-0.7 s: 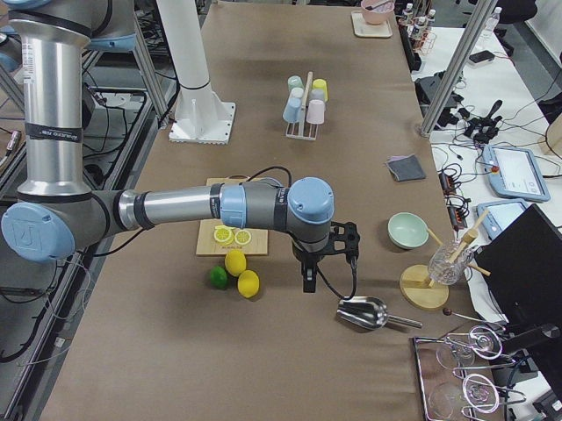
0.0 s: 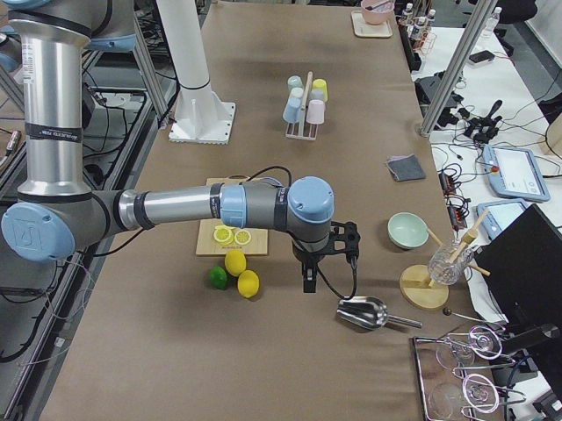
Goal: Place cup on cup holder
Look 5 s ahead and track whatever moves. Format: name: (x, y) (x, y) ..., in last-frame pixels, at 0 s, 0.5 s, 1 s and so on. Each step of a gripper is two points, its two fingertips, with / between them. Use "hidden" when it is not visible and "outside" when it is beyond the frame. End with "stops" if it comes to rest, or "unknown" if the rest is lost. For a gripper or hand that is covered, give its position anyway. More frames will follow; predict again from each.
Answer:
robot's left gripper: outside/(294, 5) (300, 2)/(300, 10) (302, 4)/(302, 12) (303, 4)/(303, 12) (303, 4)/(302, 12) (303, 2)/(303, 10) (303, 2)/(302, 10) (298, 2)/(298, 10) (292, 1)/(292, 9) stops
robot's right gripper: (309, 254)/(309, 286) (309, 254)/(309, 287) (308, 256)/(308, 289) (306, 261)/(306, 294) (307, 262)/(307, 294) (302, 268)/(302, 300) (300, 274)/(298, 307) (297, 277)/(295, 310) (296, 277)/(294, 310) stops

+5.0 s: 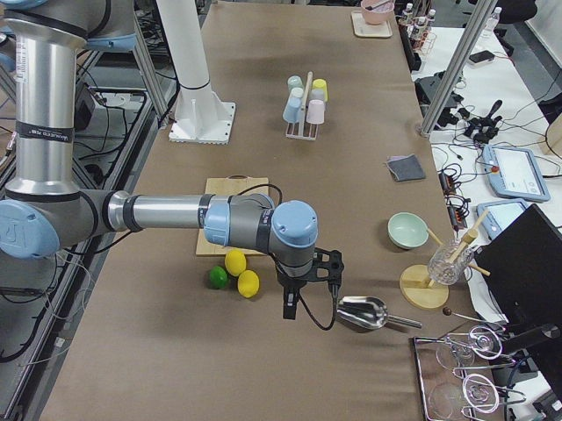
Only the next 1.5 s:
robot's left gripper: outside/(293, 6) outside/(293, 6) outside/(300, 2) outside

